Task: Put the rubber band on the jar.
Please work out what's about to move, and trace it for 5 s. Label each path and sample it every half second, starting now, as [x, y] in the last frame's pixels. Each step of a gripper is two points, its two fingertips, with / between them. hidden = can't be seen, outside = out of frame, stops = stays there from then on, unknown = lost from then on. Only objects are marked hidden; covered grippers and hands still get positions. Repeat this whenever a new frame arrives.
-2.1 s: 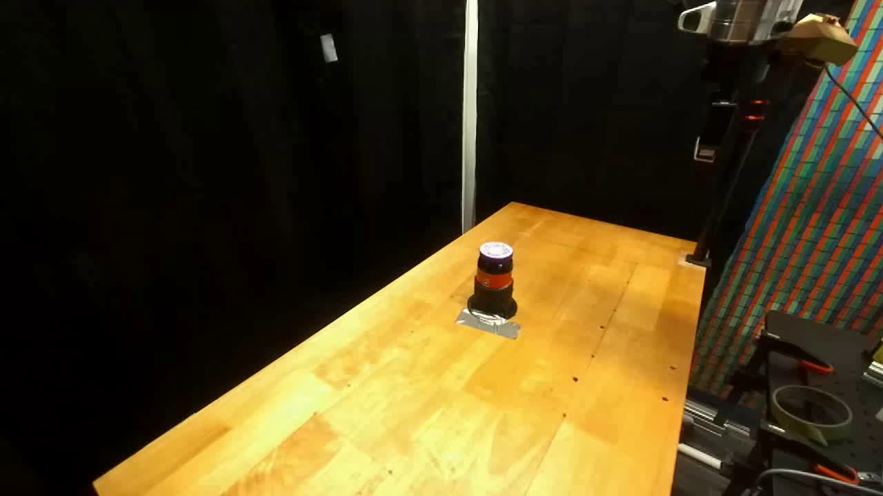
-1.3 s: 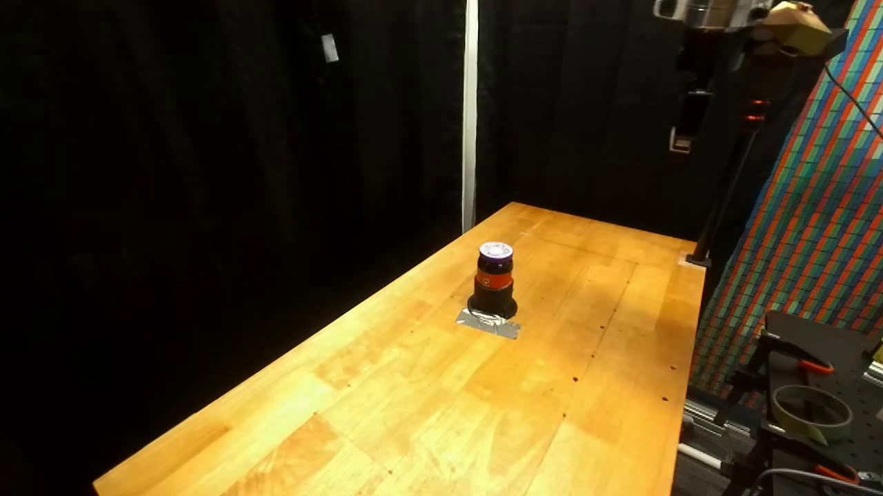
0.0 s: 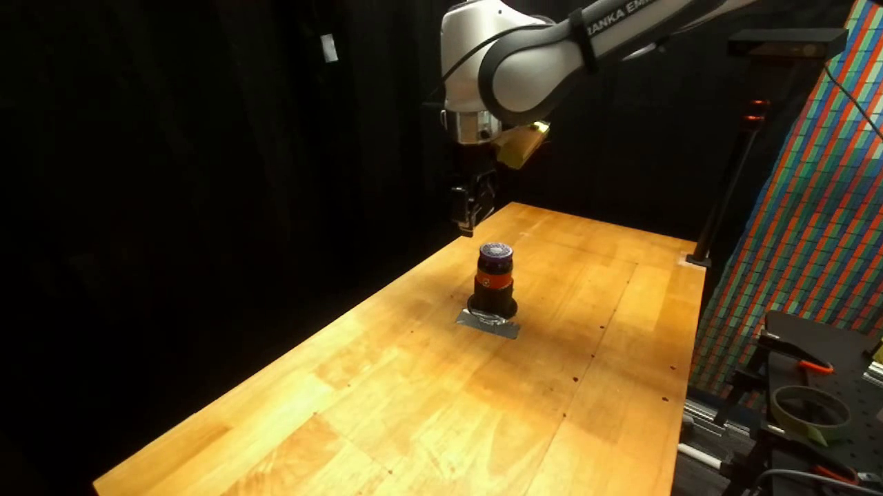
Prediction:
thin rubber band: [477, 222] [479, 230] [482, 242] [483, 246] [480, 243] [483, 239] [491, 251] [497, 253] [503, 261] [506, 268] [502, 270]
gripper: [488, 210]/[470, 233] [490, 219]/[471, 242] [493, 234]/[473, 255] [496, 238]/[476, 258] [492, 235]/[472, 255] [495, 231]/[475, 251] [501, 244]/[482, 265] [510, 244]/[492, 266] [534, 253]/[516, 275] [530, 265]/[512, 286] [524, 269]/[507, 291]

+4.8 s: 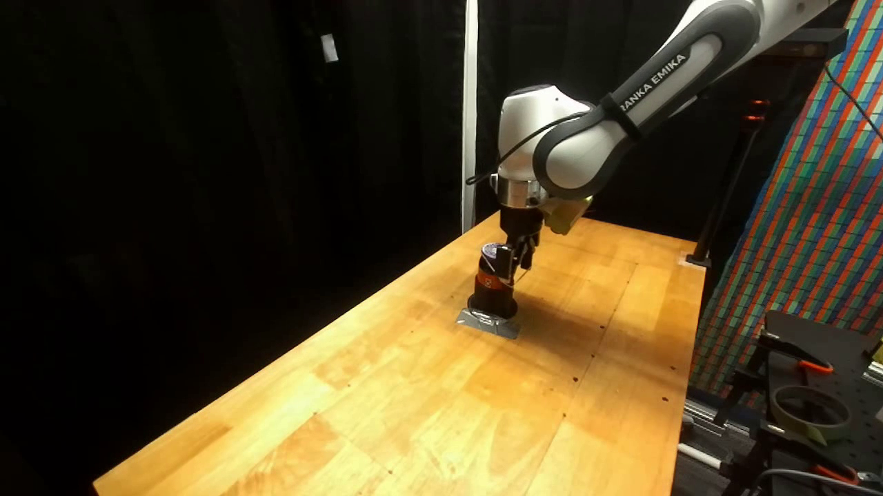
gripper: [525, 269]/[508, 290] [519, 264]/[503, 287] [505, 262]/[491, 287] [500, 260]/[486, 285] [493, 254]/[479, 280] [509, 254]/[497, 280] [526, 249]/[515, 275] [530, 257]/[524, 274] [522, 264]/[521, 266] [522, 253]/[521, 254] [532, 254]/[531, 256]

